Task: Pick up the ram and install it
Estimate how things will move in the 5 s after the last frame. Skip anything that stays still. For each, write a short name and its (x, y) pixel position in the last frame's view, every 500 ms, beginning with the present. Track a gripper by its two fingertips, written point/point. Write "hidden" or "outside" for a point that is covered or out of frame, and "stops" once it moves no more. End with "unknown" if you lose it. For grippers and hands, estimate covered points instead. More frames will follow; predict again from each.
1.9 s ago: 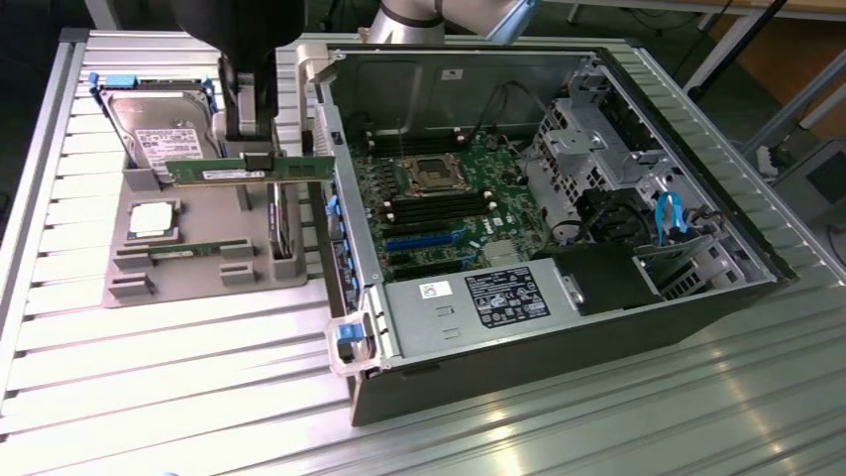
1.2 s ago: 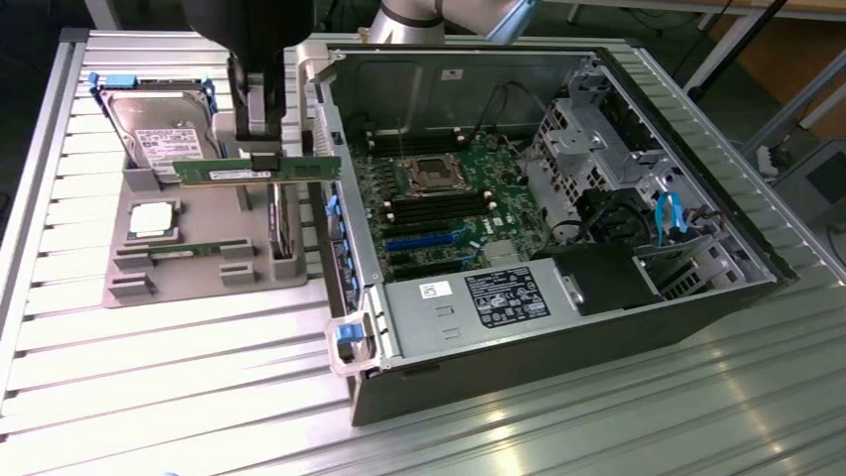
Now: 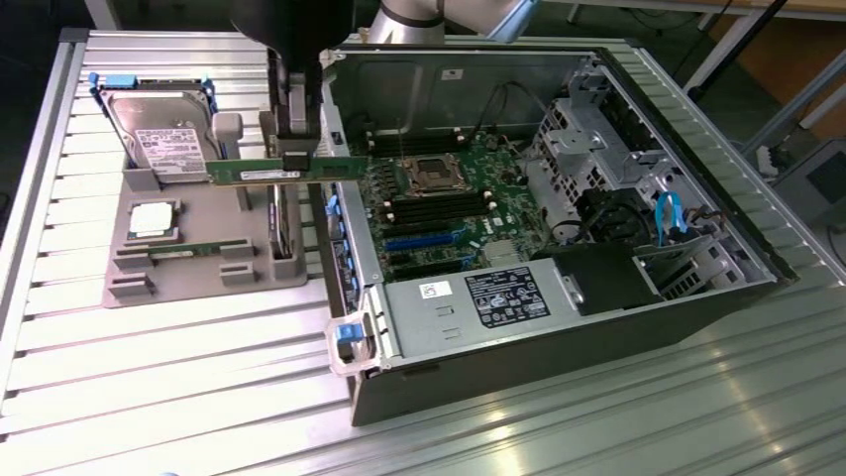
green RAM stick: (288, 171) (301, 170) (315, 169) (331, 168) (346, 168) (360, 167) (377, 166) (398, 165) (422, 163) (442, 158) (460, 153)
gripper: (260, 178)/(260, 179) (266, 178)/(266, 179) (286, 177)/(286, 178) (307, 176)/(307, 177) (319, 175)/(319, 176) (333, 174)/(333, 175) (348, 173)/(348, 175) (376, 172)/(376, 173) (396, 170)/(396, 171) (410, 166)/(411, 167) (437, 160)/(437, 161)

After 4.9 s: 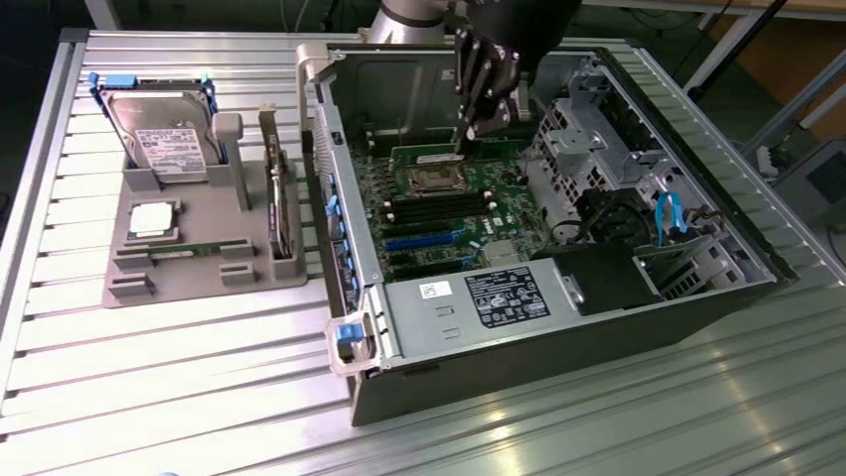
green RAM stick: (456, 153) (475, 151) (494, 149) (514, 146) (533, 144) (530, 149) (527, 153) (525, 158) (523, 162) (520, 166) (518, 170)
gripper: (431, 161)/(431, 162) (467, 155)/(467, 156) (497, 152)/(497, 153) (513, 151)/(513, 152) (513, 151)/(514, 152) (510, 153)/(511, 154) (507, 160)/(508, 161) (505, 164)/(506, 165) (503, 168)/(504, 169) (501, 172)/(502, 173) (499, 177)/(500, 178)

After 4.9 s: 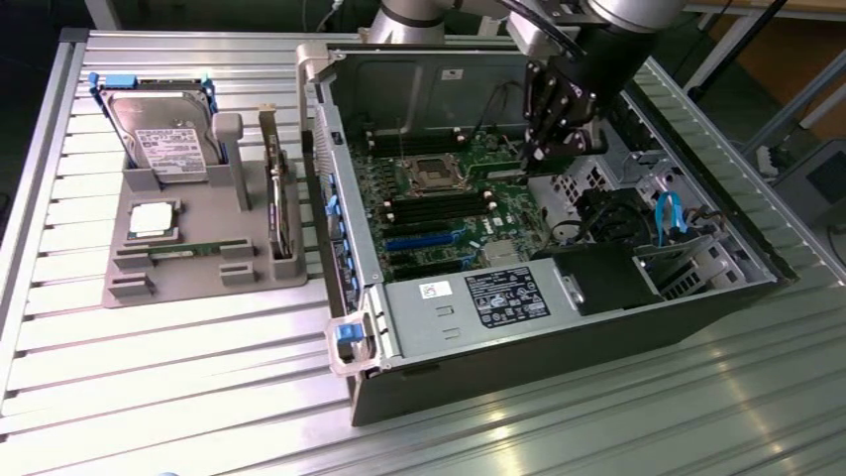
green RAM stick: (518, 169) (517, 173) (515, 176) (513, 180) (511, 184) (509, 187) (507, 191) (505, 195) (503, 198) (501, 202) (498, 205)
gripper: (499, 176)/(500, 177) (498, 179)/(498, 180) (496, 183)/(496, 184) (494, 187)/(494, 188) (493, 190)/(493, 191) (491, 194)/(491, 195) (489, 197)/(490, 198) (487, 201)/(488, 202) (486, 204)/(486, 205) (484, 208)/(484, 209) (482, 210)/(482, 211)

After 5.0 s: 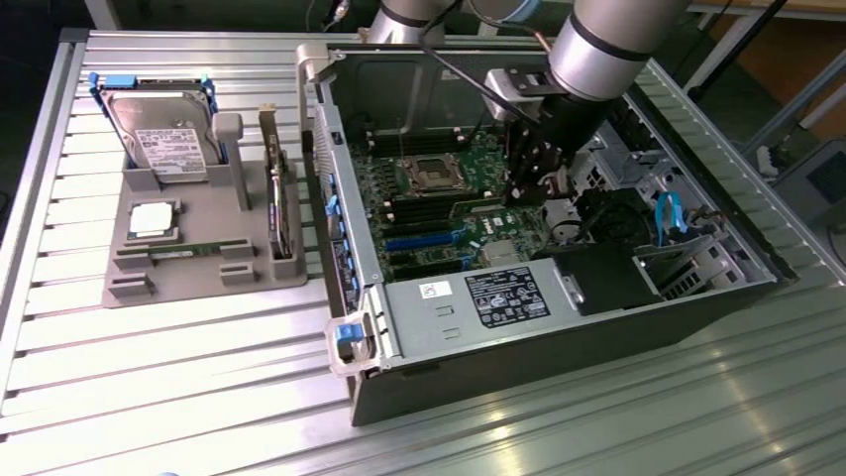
green RAM stick: (498, 205) (483, 201) (473, 201) (465, 202) (460, 203) (454, 204) (448, 205) stops
gripper: (482, 210)/(482, 211) (465, 205)/(465, 206) (455, 207)/(456, 208) (447, 206)/(447, 207) (436, 205)/(436, 206) (430, 205)/(430, 206) stops

